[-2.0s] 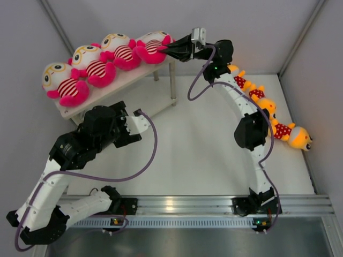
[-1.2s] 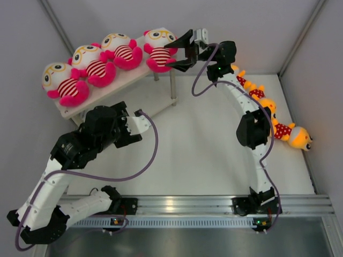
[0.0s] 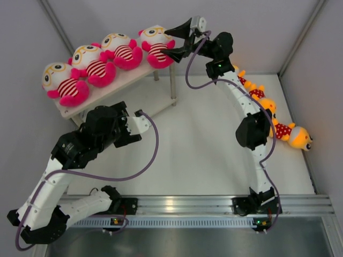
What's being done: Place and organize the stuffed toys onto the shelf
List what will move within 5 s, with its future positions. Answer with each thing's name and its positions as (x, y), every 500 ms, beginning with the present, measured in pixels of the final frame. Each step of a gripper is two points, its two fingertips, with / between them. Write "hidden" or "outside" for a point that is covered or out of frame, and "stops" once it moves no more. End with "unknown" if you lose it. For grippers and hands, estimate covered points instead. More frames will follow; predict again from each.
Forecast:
pink striped plush toy: (157, 46) (158, 46) (158, 46) (157, 46) (152, 44) (148, 42) (146, 40) stops
robot's left gripper: (117, 111)/(127, 131) (117, 111)/(127, 131) (117, 133)/(124, 151) (112, 135)/(121, 153) (112, 135)/(121, 153) (112, 135)/(121, 153) (112, 135)/(121, 153) (112, 135)/(121, 153) (112, 137)/(121, 155) (110, 143)/(118, 160) (110, 143)/(119, 160)
robot's right gripper: (159, 52)/(163, 34) (163, 41)/(169, 24) (165, 70)/(174, 63) (162, 78)/(176, 73) (161, 59)/(174, 58) (163, 51)/(169, 51) (161, 46)/(167, 45) (158, 51)/(172, 48) (187, 55)/(204, 53) (258, 98)/(273, 109) (264, 101)/(270, 104)

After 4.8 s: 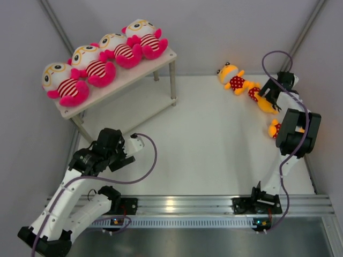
orange polka-dot plush toy: (262, 99) (263, 100) (187, 125) (165, 143) (149, 156) (146, 155) (146, 130) (151, 113) (152, 102) (149, 97) (147, 95)
robot's left gripper: (109, 143)/(118, 160) (111, 142)/(120, 158) (113, 139)/(123, 155) (131, 137)/(140, 155) (139, 140)/(145, 157) (141, 146)/(141, 146) (140, 125)/(140, 125) (148, 109)/(148, 109) (146, 98)/(146, 98) (143, 93)/(143, 93) (138, 91)/(143, 94)
robot's right gripper: (261, 96)/(275, 105) (267, 105)/(268, 106) (195, 119)/(195, 118) (161, 148)/(161, 147) (150, 146)/(150, 145) (151, 149)/(150, 144) (170, 145)/(175, 127) (180, 145)/(188, 126) (182, 146)/(191, 128) (183, 147)/(192, 129) (184, 146)/(193, 128)

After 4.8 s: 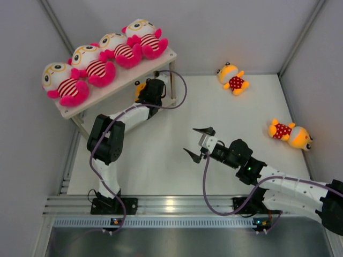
orange polka-dot plush toy: (292, 135) (292, 135) (292, 135) (292, 135) (290, 136) (271, 130) (220, 125) (179, 138) (175, 136) (169, 133) (153, 127)
robot's left gripper: (141, 92)/(141, 92) (137, 90)/(143, 93) (145, 90)/(153, 93) (149, 102)/(157, 109) (147, 106)/(156, 114) (148, 107)/(157, 115) (146, 113)/(154, 121) (155, 139)/(158, 155) (163, 138)/(166, 152) (165, 141)/(165, 141) (149, 132)/(149, 132)
robot's right gripper: (184, 147)/(193, 129) (185, 147)/(194, 129) (185, 147)/(196, 129) (254, 115)/(274, 121) (267, 122)/(284, 129) (276, 127)/(276, 128) (205, 128)/(206, 128) (178, 140)/(179, 139) (173, 139)/(174, 138) (172, 138)/(173, 137) (175, 144)/(181, 133)

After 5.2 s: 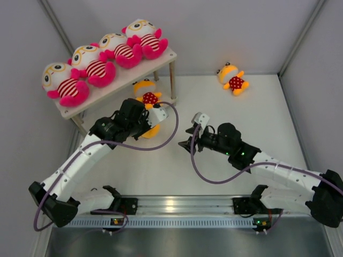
orange polka-dot plush toy: (147, 125) (128, 115) (118, 115) (122, 111) (130, 105) stops
orange polka-dot plush toy: (233, 79) (233, 79) (233, 79) (233, 79) (233, 79) (233, 79) (233, 79) (233, 79) (233, 78) (214, 88) (179, 106)
robot's left gripper: (143, 127)/(143, 127) (133, 120)/(133, 120) (125, 126)/(125, 126) (129, 128)/(129, 128) (135, 121)/(135, 121) (135, 116)/(135, 118) (126, 106)/(130, 124) (120, 112)/(128, 130) (118, 118)/(126, 135) (126, 118)/(133, 132) (157, 121)/(160, 142)
robot's right gripper: (179, 142)/(185, 131) (180, 139)/(187, 128) (181, 141)/(189, 130) (182, 142)/(189, 131) (187, 140)/(196, 129) (190, 139)/(200, 129) (213, 121)/(228, 119) (243, 78)/(254, 85) (239, 85)/(241, 88) (232, 100)/(232, 101) (188, 118)/(188, 119)

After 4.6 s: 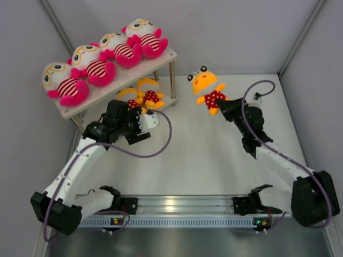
orange polka-dot plush toy: (208, 90) (172, 110) (160, 112) (149, 115) (148, 116) (127, 122) (124, 132) (115, 134) (104, 127) (104, 120) (102, 118)
robot's left gripper: (136, 120)/(142, 136) (159, 124)/(162, 145) (158, 136)/(158, 156) (156, 132)/(156, 142) (156, 135)/(156, 135) (134, 136)/(134, 136) (131, 148)/(131, 148) (124, 146)/(124, 146) (119, 137)/(119, 137) (113, 134)/(113, 134) (111, 120)/(110, 139)
robot's right gripper: (218, 101)/(218, 101) (179, 121)/(180, 121) (159, 126)/(159, 127) (155, 129)/(155, 130) (157, 131)/(158, 134) (152, 144)/(154, 151) (159, 136)/(165, 139) (170, 133)/(178, 133) (176, 129)/(185, 129) (178, 129)/(189, 129) (180, 130)/(191, 130)

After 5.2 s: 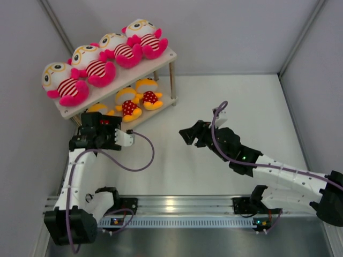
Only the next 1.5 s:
robot's left gripper: (110, 119)/(110, 138) (111, 151)/(118, 169) (99, 168)/(113, 180) (92, 163)/(109, 170)
robot's right gripper: (181, 130)/(192, 130) (188, 133)/(202, 133) (248, 126)/(268, 134) (254, 131)/(273, 141)

